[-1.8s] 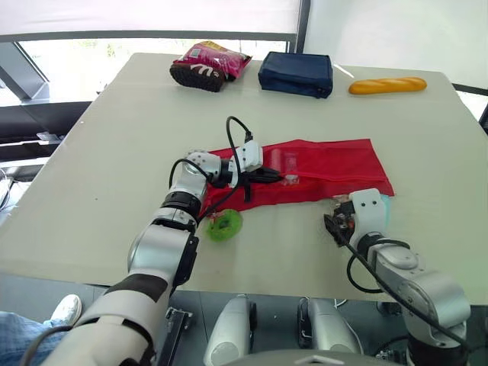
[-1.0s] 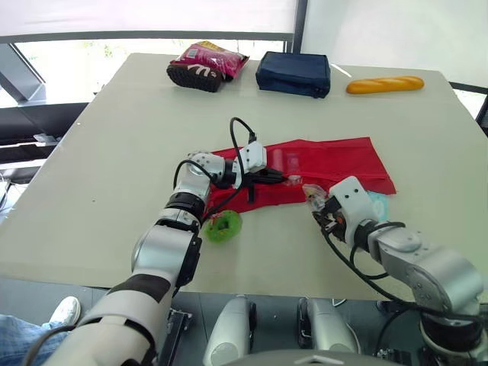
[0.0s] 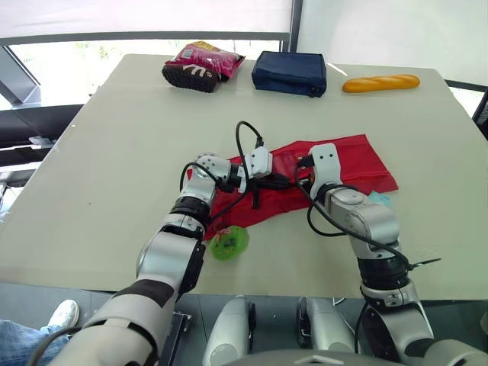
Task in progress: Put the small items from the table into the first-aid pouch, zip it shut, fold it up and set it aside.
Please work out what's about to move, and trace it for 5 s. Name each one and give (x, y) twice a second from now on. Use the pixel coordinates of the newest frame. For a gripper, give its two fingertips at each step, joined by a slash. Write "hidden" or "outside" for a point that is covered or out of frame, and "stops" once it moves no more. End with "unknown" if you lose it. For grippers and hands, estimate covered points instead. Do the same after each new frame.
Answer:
red first-aid pouch: (294, 183) (296, 183) (290, 183) (270, 182) (268, 180) (269, 180) (270, 180) (271, 179) (260, 179) (252, 186) (251, 189)
green plush donut zipper charm: (229, 243) (229, 244) (223, 243) (207, 240) (204, 232) (204, 231) (204, 230) (204, 230) (193, 230) (173, 228) (169, 228)
light blue tissue packet: (376, 209) (376, 211) (374, 213) (367, 213) (367, 213) (369, 214) (370, 215) (371, 215) (369, 217) (363, 226) (362, 229)
left gripper: (293, 182)/(294, 185) (292, 182)/(294, 185) (282, 183)/(284, 187) (258, 186)/(260, 190) (256, 164)/(255, 194) (292, 165)/(294, 193) (328, 166)/(334, 192) (332, 176)/(334, 184) (321, 181)/(322, 185) (314, 197)/(315, 200) (313, 201)/(315, 204)
right gripper: (301, 175)/(307, 172) (289, 195)/(307, 182) (320, 217)/(346, 193) (416, 242)/(444, 208) (429, 242)/(461, 207) (413, 230)/(446, 195) (397, 218)/(431, 183) (394, 213)/(429, 178) (391, 224)/(424, 192) (387, 229)/(418, 198) (380, 233)/(404, 209)

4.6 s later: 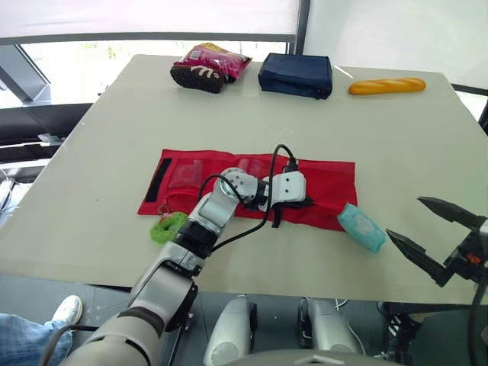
red first-aid pouch: (251, 188) (251, 189) (251, 189) (255, 191) (265, 195) (275, 199) (283, 201) (289, 202) (289, 202) (289, 202) (314, 207)
green plush donut zipper charm: (169, 228) (169, 228) (169, 227) (169, 228) (171, 229) (173, 230) (175, 237) (176, 244) (176, 244) (177, 244) (195, 246)
light blue tissue packet: (361, 228) (363, 229) (364, 230) (362, 229) (357, 222) (352, 216) (354, 208) (357, 201) (357, 201) hidden hidden
left gripper: (313, 201)/(314, 204) (313, 201)/(315, 204) (314, 201)/(315, 204) (319, 203)/(320, 206) (331, 210)/(333, 213) (344, 216)/(345, 219) (352, 210)/(353, 214) (358, 204)/(359, 207) (357, 202)/(359, 212) (330, 179)/(333, 220) (274, 170)/(274, 212)
right gripper: (386, 230)/(417, 198) (378, 233)/(400, 211) (371, 237)/(384, 224) (364, 237)/(370, 230) (357, 232)/(363, 226) (350, 226)/(355, 221) (340, 229)/(354, 222) (344, 234)/(368, 224) (388, 237)/(420, 230) (378, 240)/(405, 238) (410, 237)/(421, 235)

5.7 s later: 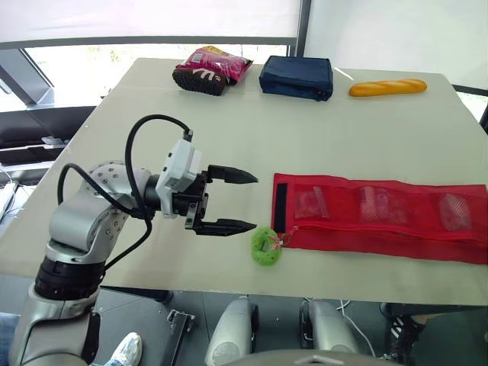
red first-aid pouch: (385, 217) (383, 217) (385, 217) (387, 218) (385, 216) (383, 214) (381, 212) (381, 213) (380, 213) (379, 212) (376, 209)
green plush donut zipper charm: (266, 246) (264, 246) (266, 246) (268, 246) (269, 245) (269, 244) (269, 243) (270, 245) (272, 243) (276, 232) (307, 216)
left gripper: (258, 181)/(257, 226) (243, 180)/(252, 215) (250, 194)/(268, 212) (289, 198)/(294, 201) (287, 195)/(291, 197) (285, 192)/(289, 194) (284, 188)/(287, 191) (283, 190)/(286, 192) (282, 191)/(285, 193) (281, 190)/(284, 192) (277, 189)/(280, 191)
right gripper: outside (467, 253)/(486, 240) (400, 226)/(422, 188) (377, 225)/(396, 184) (339, 241)/(354, 199) (301, 257)/(311, 215) (262, 273)/(268, 230) (263, 267)/(267, 234) (267, 260)/(269, 241) (274, 246)/(275, 237) (304, 223)/(305, 218)

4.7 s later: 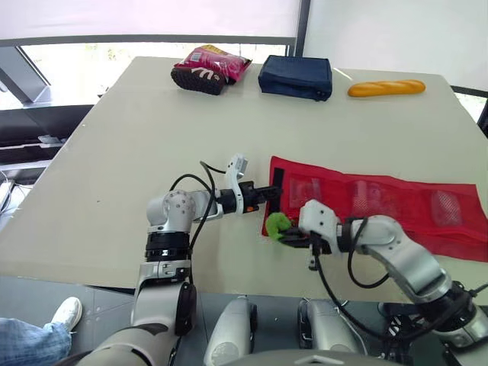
red first-aid pouch: (378, 212) (374, 207) (366, 202) (351, 198) (336, 193) (318, 189) (311, 186) (310, 184) (314, 185) (334, 183) (331, 182)
green plush donut zipper charm: (279, 226) (325, 209) (373, 202) (425, 211) (478, 221) (447, 210) (440, 210) (439, 212) (440, 215) (457, 201) (410, 185)
left gripper: (280, 189)/(283, 191) (276, 189)/(279, 191) (267, 187)/(270, 190) (252, 183)/(255, 185) (237, 178)/(240, 180) (224, 175)/(228, 176) (220, 172)/(223, 174) (230, 162)/(234, 172) (257, 146)/(261, 175) (275, 136)/(278, 177) (271, 134)/(273, 177)
right gripper: (278, 239)/(278, 232) (321, 213)/(324, 208) (348, 197)/(351, 194) outside outside outside (425, 225)/(452, 229) (408, 219)/(431, 222) (418, 213)/(429, 213) (441, 197)/(444, 194) (397, 193)/(400, 188)

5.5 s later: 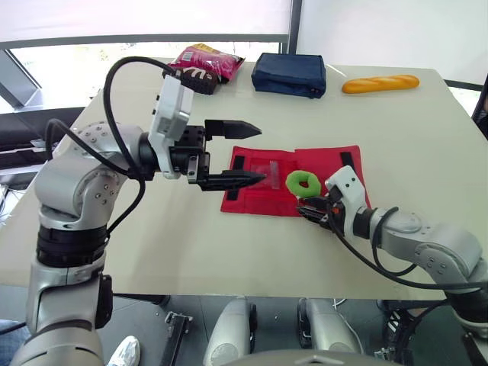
red first-aid pouch: (295, 183) (295, 183) (295, 183) (285, 185) (274, 188) (259, 189) (264, 182) (275, 181) (286, 185) (295, 189) (295, 192)
green plush donut zipper charm: (303, 184) (301, 183) (301, 183) (288, 186) (275, 189) (258, 191) (261, 197) (268, 206) (272, 214) (276, 219) (274, 219)
left gripper: (262, 132)/(266, 177) (236, 152)/(252, 182) (213, 177)/(236, 184) (209, 184)/(223, 189) (204, 191)/(209, 194) (195, 180)/(198, 183) (217, 158)/(221, 162) (251, 159)/(254, 162) (283, 174)/(287, 178) (310, 187)/(313, 193) (310, 192)/(317, 207)
right gripper: (297, 208)/(300, 201) (325, 221)/(342, 187) (352, 200)/(371, 159) (341, 196)/(359, 154) (330, 193)/(347, 150) (311, 186)/(318, 167) (294, 183)/(295, 180) (305, 186)/(307, 183) (332, 188)/(333, 185) (360, 192)/(364, 183) (391, 206)/(409, 167)

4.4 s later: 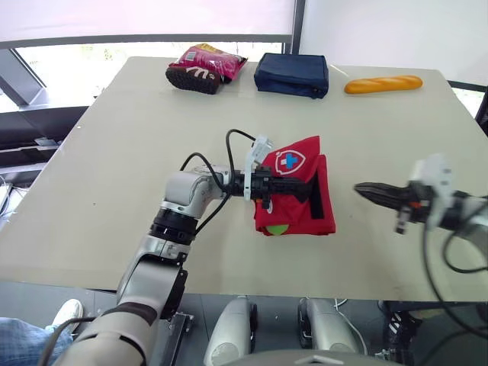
red first-aid pouch: (295, 188) (295, 192) (295, 192) (295, 192) (295, 191) (294, 191) (296, 191) (296, 191) (295, 191) (321, 174) (363, 145)
green plush donut zipper charm: (276, 220) (275, 219) (274, 219) (275, 219) (275, 218) (275, 219) (278, 220) (278, 220) (278, 220) (299, 195) (334, 154)
left gripper: (310, 186)/(313, 190) (310, 191)/(316, 204) (312, 194)/(318, 210) (316, 192)/(320, 210) (295, 180)/(295, 206) (251, 160)/(248, 199) (235, 144)/(236, 188) (231, 141)/(234, 184) (227, 138)/(232, 180) (227, 128)/(235, 170) (230, 113)/(240, 156)
right gripper: (354, 189)/(355, 186) (385, 203)/(400, 170) (390, 206)/(409, 166) (387, 206)/(407, 165) (361, 201)/(375, 170) (320, 199)/(325, 188) (309, 203)/(313, 199) (312, 194)/(321, 185) (315, 184)/(328, 170) (338, 168)/(351, 156) (375, 149)/(384, 141)

